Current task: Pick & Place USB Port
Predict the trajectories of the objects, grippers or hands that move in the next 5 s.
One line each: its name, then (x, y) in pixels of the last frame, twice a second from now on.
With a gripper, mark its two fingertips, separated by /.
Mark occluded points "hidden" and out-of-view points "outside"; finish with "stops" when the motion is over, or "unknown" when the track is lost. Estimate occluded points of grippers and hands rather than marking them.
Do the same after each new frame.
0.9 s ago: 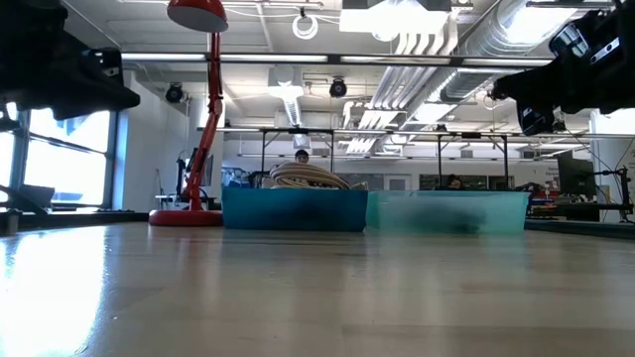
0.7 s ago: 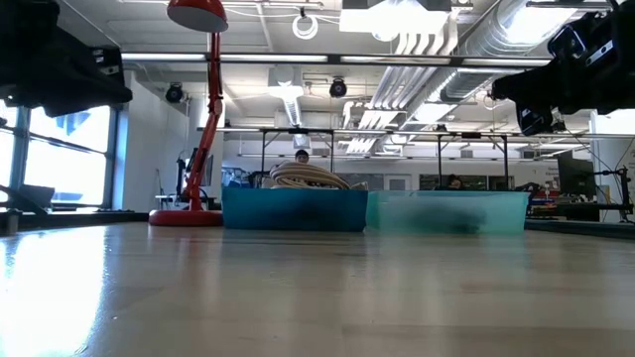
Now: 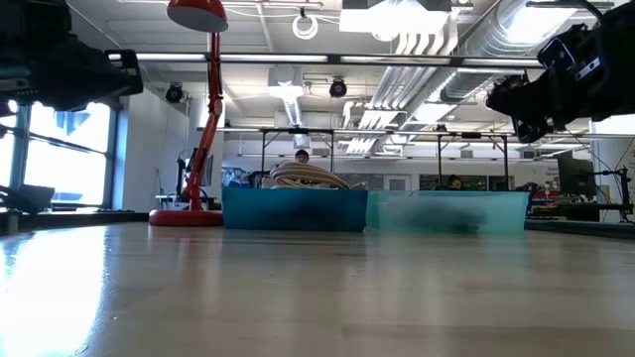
robot's left gripper: (124, 88)/(124, 88) (144, 100)/(144, 100) (160, 115)/(160, 115) stops

